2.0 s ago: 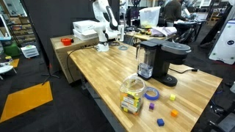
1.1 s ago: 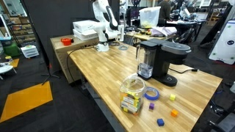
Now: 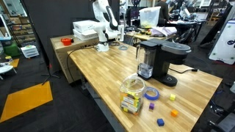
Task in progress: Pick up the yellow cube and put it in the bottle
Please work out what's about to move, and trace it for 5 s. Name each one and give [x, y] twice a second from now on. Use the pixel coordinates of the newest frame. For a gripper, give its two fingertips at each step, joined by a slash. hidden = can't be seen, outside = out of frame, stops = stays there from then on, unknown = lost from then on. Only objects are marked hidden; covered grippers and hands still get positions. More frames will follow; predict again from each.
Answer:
gripper: outside [222, 41]/[224, 49] [216, 43]/[217, 51] [209, 43]/[211, 51] [205, 51]/[209, 59] [204, 51]/[209, 59] [196, 61]/[200, 69] [194, 64]/[198, 72] [192, 63]/[195, 71] [188, 71]/[190, 79] [186, 74]/[188, 82]

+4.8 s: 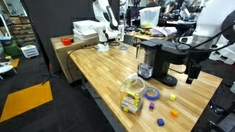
gripper: [186, 74]/[188, 83] [186, 74]/[188, 82] [184, 78]/[186, 86] [181, 84]/[184, 92] [179, 85]/[182, 93] [179, 85]/[182, 93] [177, 85]/[180, 94] [174, 89]/[176, 98] [173, 92]/[175, 101] [172, 93]/[174, 101] [172, 96]/[173, 98]

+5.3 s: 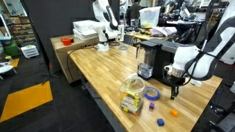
yellow cube: [173, 96] [174, 95] [174, 94] [169, 92] [161, 89] [159, 88] [156, 85] [145, 78] [139, 82] [134, 84] [136, 83]
gripper: [172, 96]/[172, 98] [174, 95]/[174, 98] [173, 94]/[174, 97] [169, 92]/[170, 95] [159, 88]/[161, 92] [158, 87]/[159, 90] [156, 85]/[158, 89] [144, 76]/[146, 80] [138, 81]/[139, 86] [134, 84]/[135, 88] [136, 81]/[137, 85]

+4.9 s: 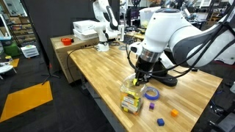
yellow cube: [136, 82] [137, 85] [139, 87] [139, 87] [139, 85] [137, 84] [135, 89] [135, 92] stops
gripper: [136, 81]/[137, 85] [135, 79]/[139, 89] [136, 78]/[140, 90] [137, 78]/[141, 90] [136, 77]/[140, 90] [135, 75]/[138, 86] [134, 76]/[136, 87] [133, 77]/[136, 88] [132, 75]/[135, 86] [133, 75]/[135, 83] [137, 76]/[138, 78]

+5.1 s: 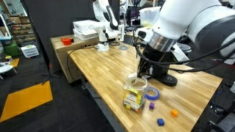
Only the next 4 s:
gripper: [139, 76]/[139, 77] [153, 83]/[153, 83] [173, 84]/[174, 86] [177, 81]/[179, 86] stops

